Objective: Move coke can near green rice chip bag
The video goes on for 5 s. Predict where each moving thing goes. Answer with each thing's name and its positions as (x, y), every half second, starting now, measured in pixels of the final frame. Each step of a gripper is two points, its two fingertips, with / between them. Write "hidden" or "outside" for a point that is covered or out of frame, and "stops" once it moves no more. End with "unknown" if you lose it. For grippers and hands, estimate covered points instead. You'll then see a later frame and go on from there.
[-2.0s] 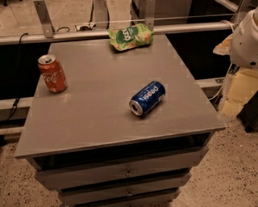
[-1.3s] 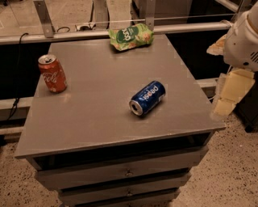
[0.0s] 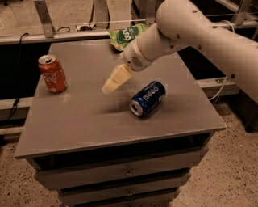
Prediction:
red Coca-Cola can: (53, 74) (53, 74) (53, 74) (47, 76) (43, 77) (55, 70) (66, 59) (67, 58) (79, 47) (103, 29) (125, 19)
robot gripper with yellow fingers: (106, 91)/(121, 55) (76, 88)/(96, 56) (47, 90)/(71, 56) (30, 90)/(54, 59) (28, 83)/(41, 68) (42, 72)/(52, 60) (54, 62)/(64, 50) (55, 60)/(65, 48) (67, 50)/(76, 37) (90, 32)/(98, 19) (112, 23)/(120, 10)

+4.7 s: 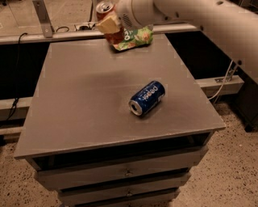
red Coca-Cola can: (110, 23) (132, 18) (147, 19) (155, 24) (155, 29) (155, 32) (154, 34) (154, 37) (154, 40) stops
robot gripper with yellow fingers: (98, 26)/(106, 13) (120, 21)/(127, 9) (135, 22)/(141, 11) (144, 25)/(149, 16) (145, 29)/(150, 20) (145, 32)/(150, 23) (144, 34)/(150, 25) (142, 36)/(150, 25) (137, 39)/(151, 25) (135, 40)/(152, 25) (143, 36)/(155, 25)

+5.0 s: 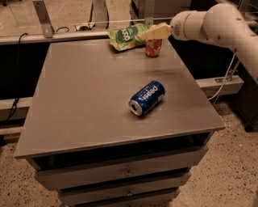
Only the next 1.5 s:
robot gripper with yellow fingers: (143, 36)/(155, 25) (158, 26)/(170, 16) (161, 26)/(174, 15) (171, 32)/(185, 18)

